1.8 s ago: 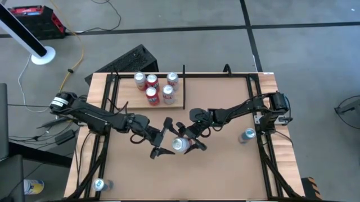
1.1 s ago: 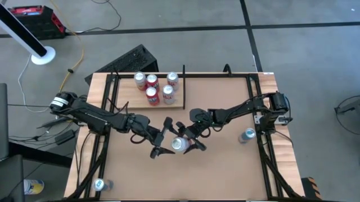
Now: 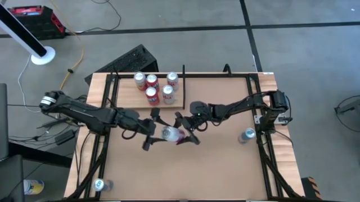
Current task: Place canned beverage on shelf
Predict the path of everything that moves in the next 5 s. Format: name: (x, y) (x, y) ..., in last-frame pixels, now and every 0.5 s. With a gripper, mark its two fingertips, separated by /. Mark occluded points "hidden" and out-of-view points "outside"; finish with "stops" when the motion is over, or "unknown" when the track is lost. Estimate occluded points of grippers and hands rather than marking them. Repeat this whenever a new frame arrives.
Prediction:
silver and red soda can: (173, 134) (171, 130) (163, 124) (139, 109) (135, 102) (138, 98) (140, 95) stops
robot's left gripper: (171, 128)/(168, 140) (169, 126)/(167, 138) (160, 115)/(160, 127) (135, 102)/(139, 112) (134, 94)/(137, 103) (138, 89)/(141, 97) (135, 82)/(141, 93) (135, 117)/(133, 127) (124, 157)/(124, 173) (108, 173)/(112, 190) (101, 172)/(105, 189)

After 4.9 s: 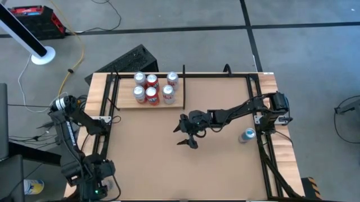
slim blue can with orange marking: (103, 185) hidden hidden hidden hidden hidden hidden hidden (123, 95) stops
robot's left gripper: (101, 172)/(105, 189) (104, 175)/(108, 192) (102, 177)/(104, 194) (101, 178)/(102, 192) (103, 173)/(103, 182) (126, 135)/(126, 144) (128, 109)/(129, 116) (123, 96)/(125, 103) (121, 91)/(121, 98) stops

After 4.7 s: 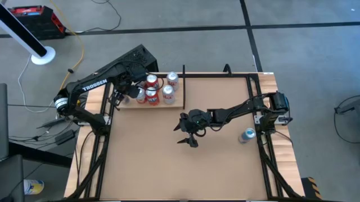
robot's left gripper: (122, 89)/(118, 96) (122, 91)/(118, 98) (122, 90)/(118, 98) (123, 91)/(119, 99) (123, 90)/(118, 98) (125, 85)/(122, 94) (133, 100)/(132, 108) (120, 107)/(120, 107) (122, 102)/(122, 102) (118, 95)/(118, 95) (117, 92)/(117, 92)

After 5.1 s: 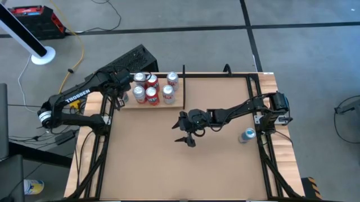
slim blue can with orange marking: (123, 96) (122, 95) (120, 97) (120, 98) (120, 98) (121, 95) (123, 91) (124, 87) (125, 84) stops
robot's left gripper: (117, 92)/(117, 92) (114, 99)/(114, 99) (120, 98)/(120, 98) (120, 96)/(120, 96) (120, 93)/(120, 93) (118, 90)/(118, 90) (119, 88)/(119, 88) (120, 85)/(120, 85) (119, 83)/(119, 83) (116, 87)/(116, 87) (120, 93)/(120, 93)

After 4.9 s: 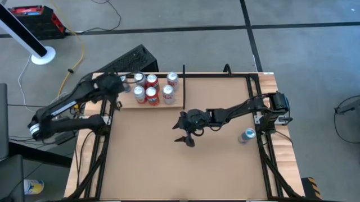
slim blue and silver can: (247, 136) (247, 136) (247, 136) (247, 136) (247, 136) (247, 136) (247, 136) (247, 136) (247, 136) (247, 135) (239, 133)
robot's left gripper: (116, 90)/(116, 90) (126, 102)/(126, 102) (102, 96)/(102, 96) (106, 100)/(106, 100) (131, 108)/(131, 108) (142, 116)/(142, 116) (141, 135)/(141, 135) (142, 128)/(142, 128) (143, 130)/(143, 130) stops
robot's right gripper: (174, 141)/(172, 129) (197, 143)/(202, 131) (224, 153)/(230, 140) (241, 137)/(251, 129) (243, 140)/(252, 132) (242, 140)/(253, 133) (241, 141)/(252, 134) (241, 140)/(252, 133) (245, 137)/(256, 130) (246, 136)/(257, 130) (243, 135)/(248, 132)

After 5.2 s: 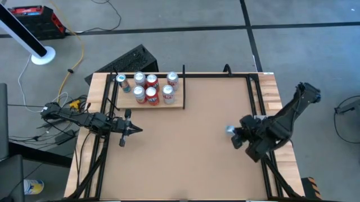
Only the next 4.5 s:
slim blue and silver can: (235, 132) (224, 135) (224, 135) (227, 136) (200, 127) (190, 134) (206, 144) (217, 145) (220, 147) (219, 148)
robot's right gripper: (233, 130)/(236, 128) (225, 132)/(227, 129) (222, 140)/(227, 130) (220, 141)/(223, 132) (199, 130)/(202, 122) (181, 138)/(184, 130) (198, 148)/(202, 139) (213, 147)/(218, 141) (210, 144)/(219, 136) (209, 147)/(214, 140)

